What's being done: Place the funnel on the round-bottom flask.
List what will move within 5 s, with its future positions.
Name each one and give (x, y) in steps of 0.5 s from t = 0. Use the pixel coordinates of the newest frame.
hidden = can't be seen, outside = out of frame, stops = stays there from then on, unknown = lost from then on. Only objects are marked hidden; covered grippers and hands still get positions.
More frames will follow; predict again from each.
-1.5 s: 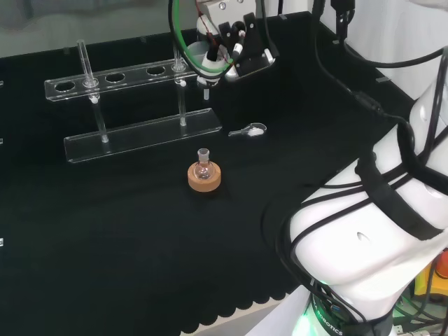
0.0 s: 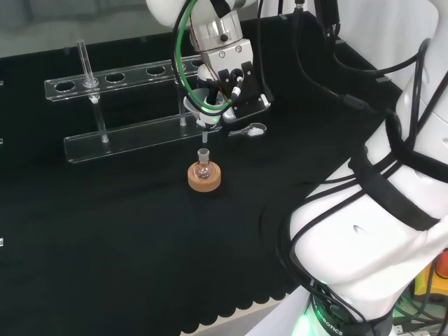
clear funnel: (202, 111) (203, 114) (204, 116) (204, 117) (205, 120) (206, 122) (204, 123) (202, 125) (200, 127) stops
robot's hand: (209, 109) (206, 112) (205, 115) (206, 117) (206, 118) (206, 121) (205, 121) (205, 125) (202, 127) stops

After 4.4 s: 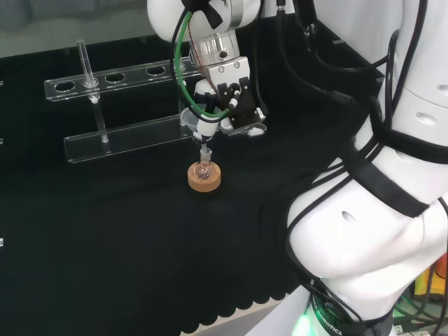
clear funnel: (198, 126) (197, 128) (196, 130) (196, 132) (196, 133) (196, 133) (197, 133) (198, 134) (198, 135) stops
robot's hand: (200, 125) (199, 127) (198, 130) (197, 132) (197, 134) (197, 132) (198, 133) (199, 133) (203, 133) (202, 134) (192, 133)

